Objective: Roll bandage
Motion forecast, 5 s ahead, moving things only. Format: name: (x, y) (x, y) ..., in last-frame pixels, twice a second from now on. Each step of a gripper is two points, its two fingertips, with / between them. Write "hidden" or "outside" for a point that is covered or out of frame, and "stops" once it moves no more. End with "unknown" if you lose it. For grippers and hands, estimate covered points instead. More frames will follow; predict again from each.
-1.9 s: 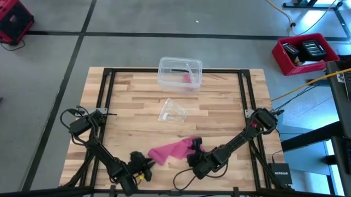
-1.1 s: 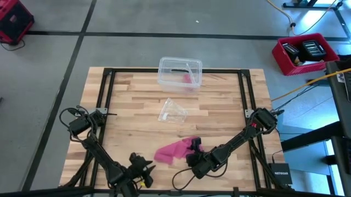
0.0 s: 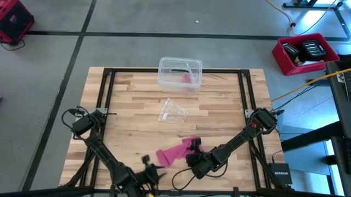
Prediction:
pink bandage roll: (176, 152) (176, 152) (176, 152) (175, 150) (174, 150) (174, 150) (175, 149) (175, 146) (175, 144) (177, 144) (182, 145)
robot's left gripper: (166, 166)/(167, 171) (168, 169)/(168, 172) (166, 169)/(167, 171) (156, 167)/(157, 169) (154, 166)/(157, 171) (153, 160)/(157, 165) (157, 157)/(161, 162) (154, 148)/(159, 152) (154, 140)/(158, 143) (155, 141)/(155, 141) (162, 143)/(162, 143)
robot's right gripper: (188, 157)/(187, 148) (188, 157)/(188, 149) (188, 157)/(188, 149) (188, 157)/(188, 149) (188, 157)/(188, 149) (188, 157)/(188, 149) (188, 157)/(188, 149) (187, 157)/(187, 149) (187, 157)/(187, 149) (189, 159)/(188, 150) (204, 166)/(202, 156)

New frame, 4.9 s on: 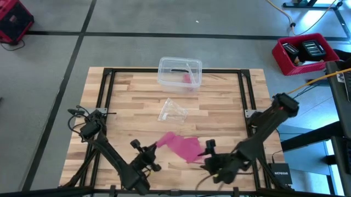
pink bandage roll: (182, 146) (184, 142) (187, 138) (189, 134) (187, 131) (186, 129) (186, 127) (179, 115) (176, 105) (177, 106) (181, 118)
robot's left gripper: (158, 142)/(158, 142) (169, 136)/(169, 136) (170, 124)/(170, 124) (170, 125)/(170, 125) (172, 120)/(172, 120) (172, 121)/(172, 121) (169, 119)/(169, 119) (155, 104)/(155, 104) (148, 94)/(148, 94) (137, 80)/(137, 80) (157, 108)/(157, 108)
robot's right gripper: (200, 166)/(198, 156) (217, 159)/(215, 147) (211, 148)/(211, 137) (208, 148)/(208, 139) (203, 150)/(204, 141) (195, 143)/(197, 134) (192, 142)/(193, 141) (193, 144)/(193, 144) (195, 145)/(195, 145) (197, 147)/(197, 147) (198, 155)/(198, 149)

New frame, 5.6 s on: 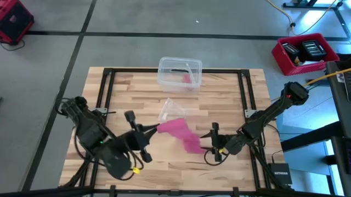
pink bandage roll: (182, 134) (183, 137) (185, 141) (185, 143) (185, 143) (185, 142) (185, 142) (186, 143) (187, 142) (186, 141) (185, 139)
robot's left gripper: (160, 124)/(160, 125) (177, 149)/(177, 149) (173, 135)/(173, 135) (173, 134)/(173, 135) (173, 134)/(173, 135) (173, 134)/(173, 135) (173, 135)/(173, 135) (173, 135)/(173, 135) (175, 136)/(175, 137) (173, 130)/(173, 131) (162, 116)/(162, 116)
robot's right gripper: (201, 148)/(200, 138) (201, 145)/(201, 135) (203, 143)/(202, 134) (203, 144)/(202, 134) (203, 145)/(202, 135) (203, 146)/(202, 136) (203, 146)/(202, 136) (203, 146)/(202, 136) (205, 153)/(203, 144) (201, 149)/(199, 139) (206, 141)/(205, 129)

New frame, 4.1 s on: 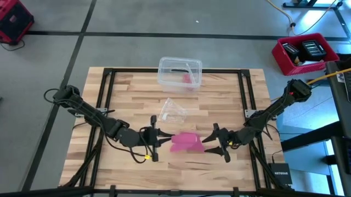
robot's left gripper: (175, 137)/(175, 137) (171, 128)/(171, 128) (163, 119)/(163, 119) (168, 124)/(168, 124) (176, 120)/(176, 121) (175, 124)/(175, 124) (179, 127)/(179, 127) stops
robot's right gripper: (205, 152)/(202, 143) (201, 145)/(200, 135) (206, 141)/(205, 130) (200, 146)/(198, 135) (199, 144)/(198, 133) (206, 147)/(205, 135) (203, 142)/(203, 131) (202, 141)/(202, 130) (202, 140)/(202, 129) (201, 142)/(200, 130) (198, 137)/(198, 136)

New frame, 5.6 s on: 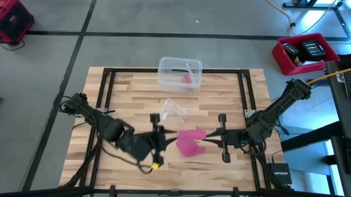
pink bandage roll: (190, 142) (192, 146) (193, 146) (193, 146) (193, 146) (192, 146) (192, 145) (191, 141) (191, 141) (190, 135) (189, 129)
robot's left gripper: (177, 132)/(177, 137) (179, 140)/(179, 144) (183, 144)/(182, 148) (182, 141)/(182, 145) (183, 141)/(183, 146) (186, 138)/(186, 142) (182, 140)/(182, 140) (180, 132)/(180, 133) (180, 133)/(180, 134) (178, 127)/(179, 128) (175, 115)/(176, 116)
robot's right gripper: (202, 140)/(202, 138) (206, 149)/(205, 148) (205, 149)/(205, 148) (206, 150)/(205, 149) (206, 150)/(205, 149) (202, 147)/(202, 146) (211, 142)/(211, 137) (207, 143)/(207, 134) (200, 146)/(199, 138) (205, 146)/(204, 139) (201, 144)/(201, 137)

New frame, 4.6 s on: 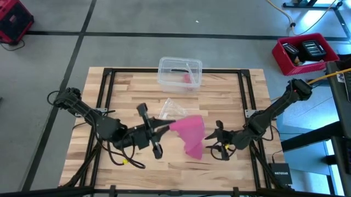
pink bandage roll: (190, 133) (188, 128) (187, 123) (190, 119) (189, 113) (189, 113) (188, 112) (184, 107) (185, 121) (186, 133) (186, 133)
robot's left gripper: (176, 121)/(177, 122) (175, 115)/(176, 116) (176, 116)/(177, 117) (178, 108)/(178, 108) (179, 101)/(179, 102) (179, 103)/(179, 103) (178, 101)/(179, 102) (169, 93)/(169, 94) (175, 113)/(176, 114) (177, 126)/(177, 127) (177, 127)/(177, 128)
robot's right gripper: (206, 147)/(205, 140) (199, 141)/(201, 135) (198, 138)/(199, 132) (197, 141)/(197, 135) (199, 144)/(199, 137) (196, 135)/(195, 129) (195, 135)/(195, 135) (194, 138)/(194, 138) (204, 154)/(203, 147) (197, 138)/(198, 130) (199, 141)/(199, 133)

